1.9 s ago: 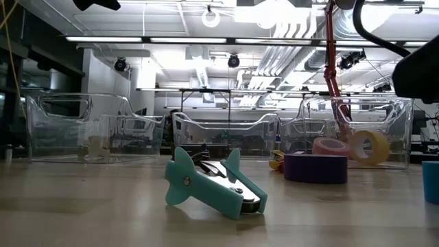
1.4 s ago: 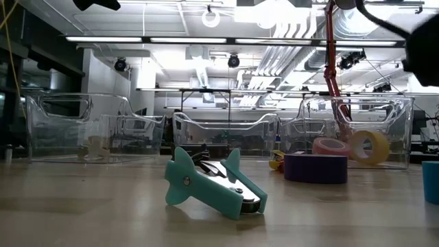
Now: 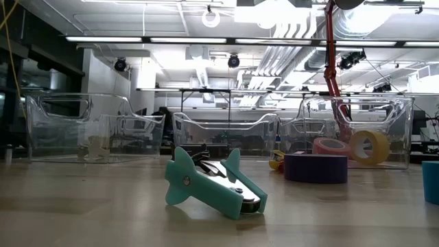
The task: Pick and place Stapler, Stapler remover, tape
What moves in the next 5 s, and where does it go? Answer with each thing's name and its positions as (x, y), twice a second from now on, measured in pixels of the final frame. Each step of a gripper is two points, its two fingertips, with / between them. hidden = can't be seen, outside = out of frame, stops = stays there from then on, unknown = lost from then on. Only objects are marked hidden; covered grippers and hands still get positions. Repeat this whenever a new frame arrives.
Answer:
pink staple remover: hidden hidden hidden hidden hidden (201, 2) (160, 47) (120, 96) (104, 122) (102, 137) (105, 148)
robot's left gripper: outside outside outside outside outside outside (165, 45)/(170, 42) (125, 90)/(130, 89) (112, 120)/(117, 120) (101, 127)/(116, 127) (111, 119)/(126, 117)
robot's right gripper: outside outside outside outside outside outside (238, 13)/(242, 36) (237, 17)/(242, 38) (237, 19)/(242, 39) (238, 20)/(243, 41) (252, 35)/(259, 56)

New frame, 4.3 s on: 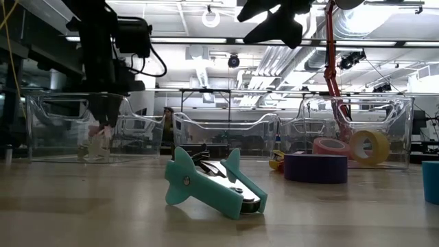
blue tape roll: (432, 183) (432, 183) (432, 183) (432, 183) (432, 183) (431, 183) (431, 183) (429, 177) (427, 171) (425, 165) (357, 62)
pink staple remover: (100, 133) (104, 144) (105, 148) stops
robot's left gripper: (105, 126)/(113, 127) (101, 126)/(117, 127) (133, 86)/(145, 78) (145, 59)/(151, 46) (144, 57)/(150, 43) (144, 57)/(149, 43) (141, 59)/(146, 45) (141, 60)/(145, 46) stops
robot's right gripper: (238, 20)/(243, 40) (241, 25)/(247, 45) (265, 42)/(276, 64) (287, 31)/(306, 60) (411, 69)/outside outside outside (400, 136)/outside (424, 185)/outside (420, 169)/(425, 173) (318, 32)/(321, 36)

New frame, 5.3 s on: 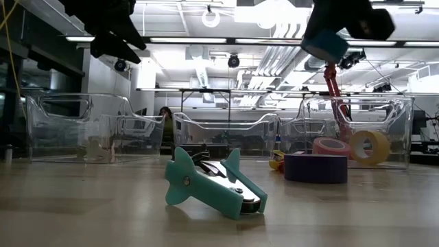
blue tape roll: (324, 46) (329, 84) (338, 134) (340, 146) (340, 149) (340, 149) (340, 149) (340, 149) (340, 149) (340, 149) hidden
robot's right gripper: (308, 40)/(310, 43) (317, 87)/(319, 88) (325, 134)/(327, 135) (329, 147)/(335, 148) (323, 136)/(332, 140) (317, 108)/(326, 116) (314, 58)/(317, 74) (319, 17)/(314, 40) (299, 40)/(294, 65) (288, 110)/(287, 121) (302, 153)/(310, 160)

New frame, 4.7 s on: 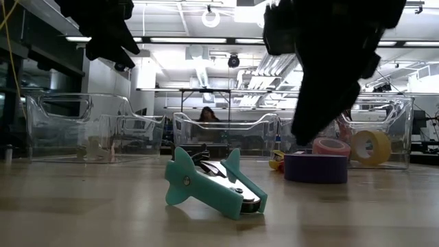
purple tape roll: (316, 168) (321, 166) (327, 163) (333, 161) (340, 112) (345, 77) (346, 99) (346, 121) (355, 138) (362, 152) (362, 152)
robot's right gripper: (296, 135)/(299, 144) (302, 154)/(309, 160) (310, 174)/(310, 175) (321, 162)/(321, 163) (304, 56)/(305, 59) (332, 81)/(335, 82) (340, 116)/(342, 116) (337, 128)/(340, 127) (333, 127)/(342, 126) (314, 69)/(325, 78) (366, 8)/(354, 29)

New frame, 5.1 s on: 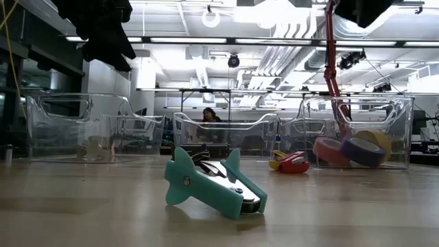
small coral-red stapler: hidden hidden hidden hidden hidden hidden hidden hidden (243, 67) (235, 90) (240, 108)
robot's right gripper: (383, 3)/(363, 25) outside/(411, 84) outside/(437, 135) outside/(438, 140) outside outside outside (328, 74)/(317, 79) (239, 68)/(238, 72) (234, 92)/(235, 93) (236, 110)/(238, 111)

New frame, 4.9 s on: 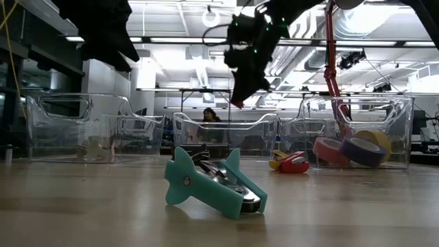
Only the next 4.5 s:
small coral-red stapler: (237, 103) (252, 128) (251, 137) (249, 154) stops
robot's right gripper: (233, 103)/(236, 104) (247, 129)/(249, 130) (247, 129)/(250, 132) (245, 122)/(249, 125) (237, 92)/(238, 97) (244, 83)/(242, 89) (287, 121)/(278, 125) (289, 144)/(278, 144) (280, 150)/(268, 149) (282, 150)/(267, 148)

